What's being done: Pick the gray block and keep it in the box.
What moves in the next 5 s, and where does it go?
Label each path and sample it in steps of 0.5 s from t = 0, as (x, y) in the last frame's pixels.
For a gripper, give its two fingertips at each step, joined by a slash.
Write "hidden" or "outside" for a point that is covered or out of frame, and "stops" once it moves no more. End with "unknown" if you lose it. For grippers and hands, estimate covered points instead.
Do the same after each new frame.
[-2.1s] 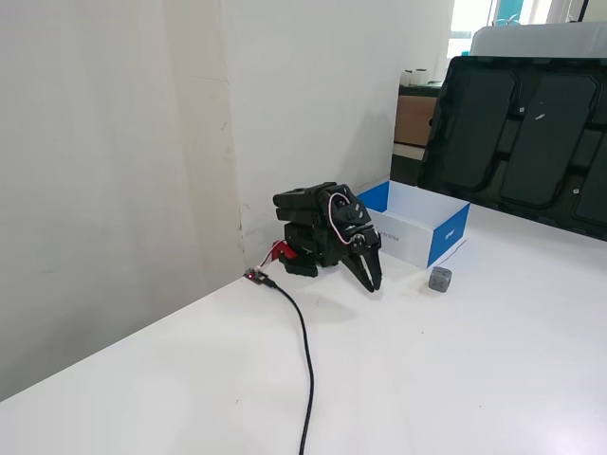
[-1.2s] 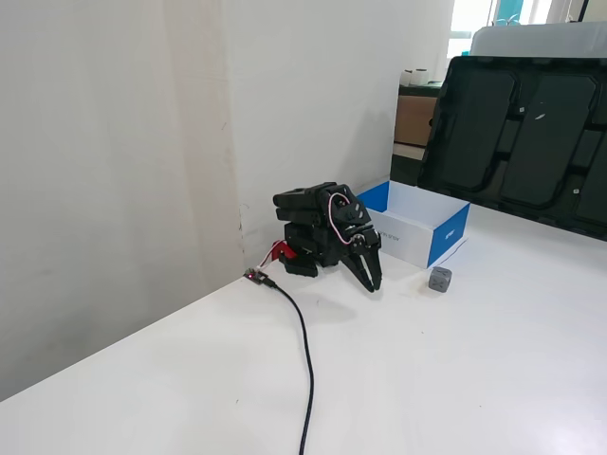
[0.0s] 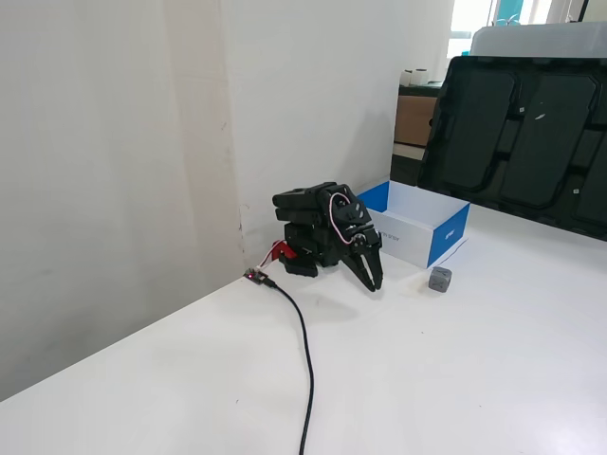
gripper: (376, 290)/(376, 290) (378, 289)/(378, 289) (387, 282)/(387, 282) (395, 271)/(395, 271) (405, 265)/(405, 265) (414, 258)/(423, 258) (420, 260)/(435, 261) (424, 265)/(444, 269) (429, 270)/(453, 275) (431, 275)/(451, 280) (434, 277)/(447, 281)

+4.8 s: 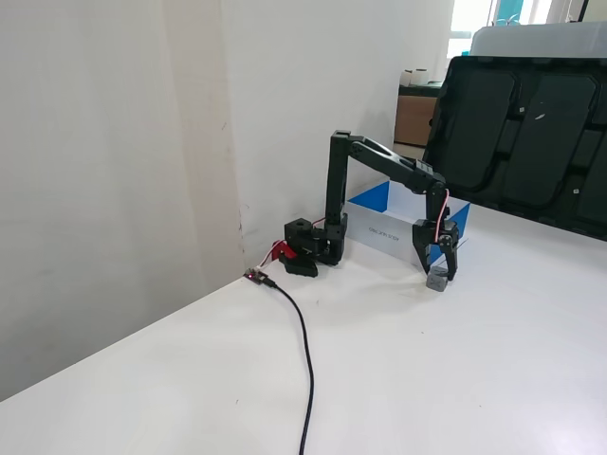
gray block: (437, 279) (441, 277) (452, 227) (434, 199) (424, 193) (413, 187) hidden hidden hidden hidden hidden
gripper: (431, 275)/(444, 279) (435, 272)/(449, 276) (444, 227)/(459, 226) (424, 201)/(438, 198) (405, 190)/(417, 186) (401, 190)/(413, 186) (401, 192)/(419, 186) (415, 206)/(421, 205) (430, 227)/(434, 227) (418, 254)/(421, 254) (403, 272)/(406, 272)

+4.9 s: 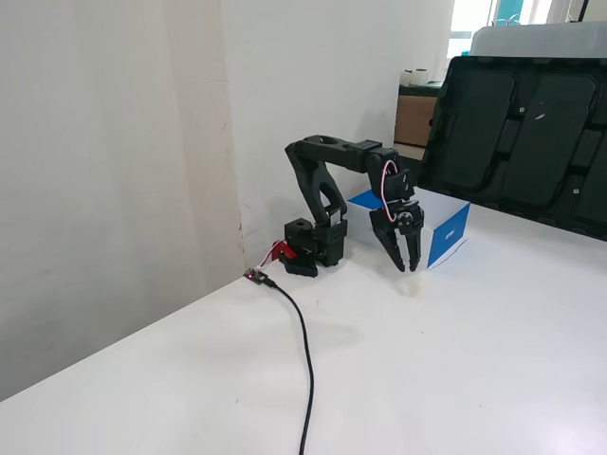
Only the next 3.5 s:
gripper: (406, 270)/(408, 270) (394, 281)/(396, 281) (394, 287)/(394, 287) (391, 290)/(391, 290) (390, 287)/(390, 287) (385, 287)/(385, 287) stops

